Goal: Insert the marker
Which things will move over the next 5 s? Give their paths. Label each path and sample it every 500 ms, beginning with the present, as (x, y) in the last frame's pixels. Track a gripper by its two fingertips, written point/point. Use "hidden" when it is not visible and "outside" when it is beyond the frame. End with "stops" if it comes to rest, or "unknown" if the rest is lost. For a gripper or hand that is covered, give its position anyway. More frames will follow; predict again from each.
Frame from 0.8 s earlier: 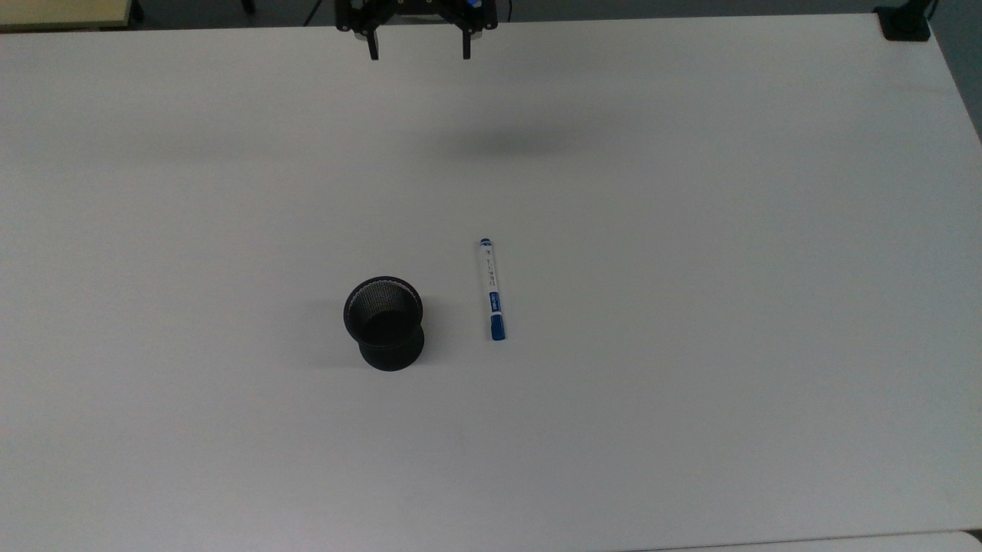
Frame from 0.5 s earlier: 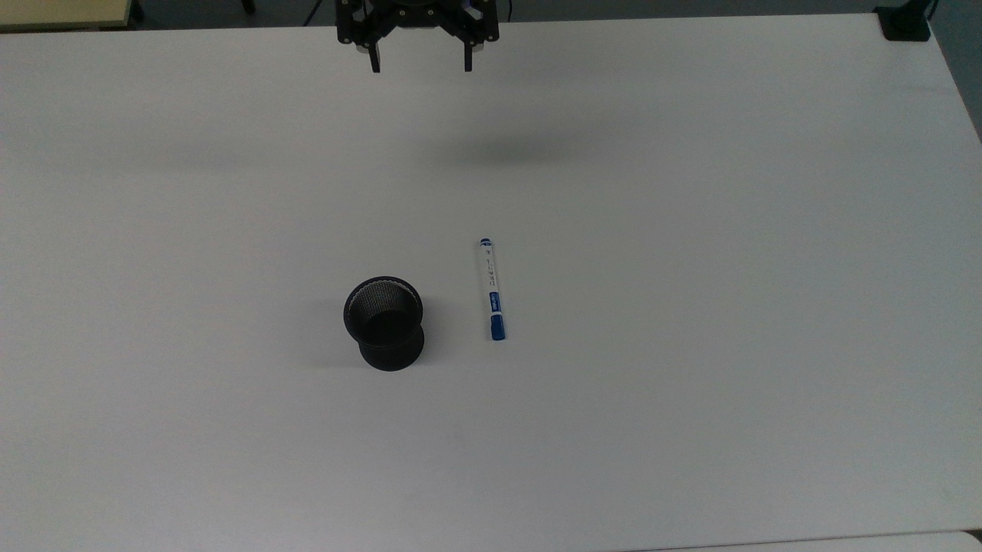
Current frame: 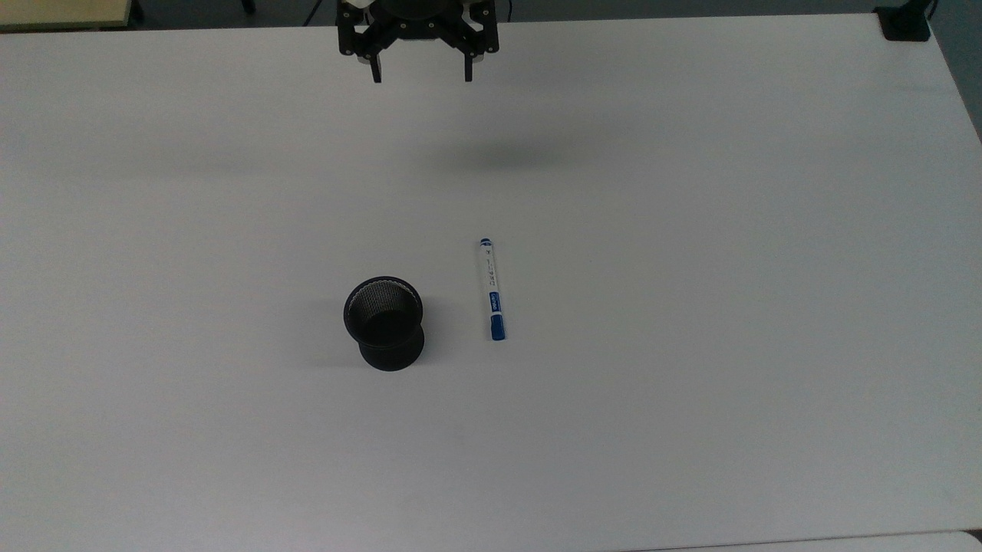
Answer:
white marker with blue cap: (493, 290) (493, 290) (493, 290) (493, 290) (493, 290) (501, 290) (506, 292) (486, 263) (402, 281) (372, 307) (370, 328)
gripper: (382, 76)/(464, 75) (405, 149)/(484, 145) (455, 230)/(528, 228) (466, 281)/(531, 281) (473, 314)/(515, 316) (489, 324)/(512, 325) (495, 328)/(508, 329) (483, 301)/(500, 303) (377, 312)/(395, 317) (330, 342)/(346, 347) (354, 355)/(370, 361)

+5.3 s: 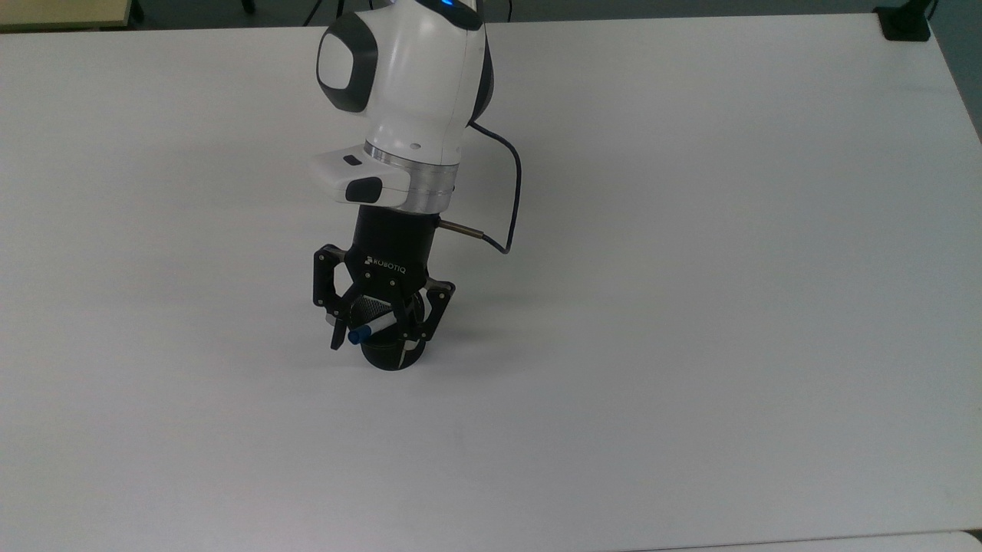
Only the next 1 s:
gripper: (341, 347)/(392, 364) (362, 312)/(442, 342) (411, 223)/(490, 254)

